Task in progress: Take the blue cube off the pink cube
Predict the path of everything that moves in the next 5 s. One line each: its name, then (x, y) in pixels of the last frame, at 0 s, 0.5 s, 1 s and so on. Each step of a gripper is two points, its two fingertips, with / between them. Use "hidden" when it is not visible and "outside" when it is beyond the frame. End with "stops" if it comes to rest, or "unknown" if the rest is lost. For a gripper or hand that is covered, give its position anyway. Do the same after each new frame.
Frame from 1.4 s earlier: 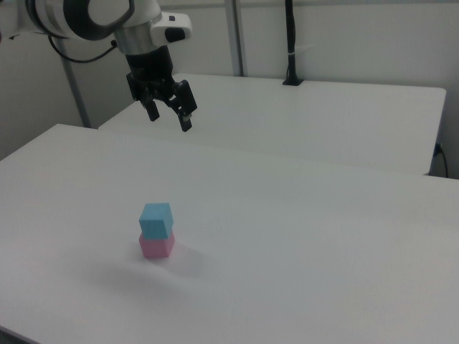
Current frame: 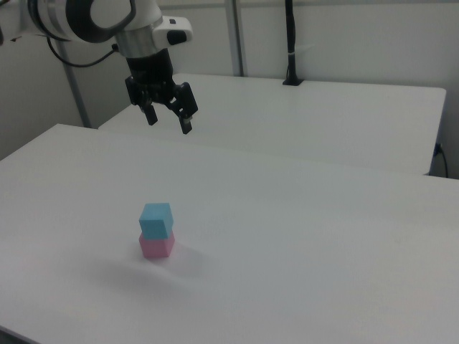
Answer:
blue cube: (156, 221) (156, 221) (156, 221) (156, 221) (166, 220) (177, 220) (213, 217) (241, 218) (242, 224) stops
gripper: (186, 132)/(155, 125) (186, 166)/(149, 167) (164, 203)/(127, 203) (166, 216)/(132, 217) (160, 221)/(137, 222) (173, 219)/(150, 220) (227, 217)/(204, 217) (248, 221)/(228, 220) (254, 222)/(224, 219) (253, 192)/(221, 187) (200, 149)/(167, 140)

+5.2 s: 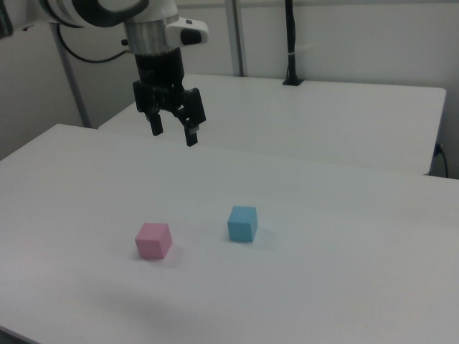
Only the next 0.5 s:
gripper: (192, 144)/(160, 135) (181, 135)/(150, 127)

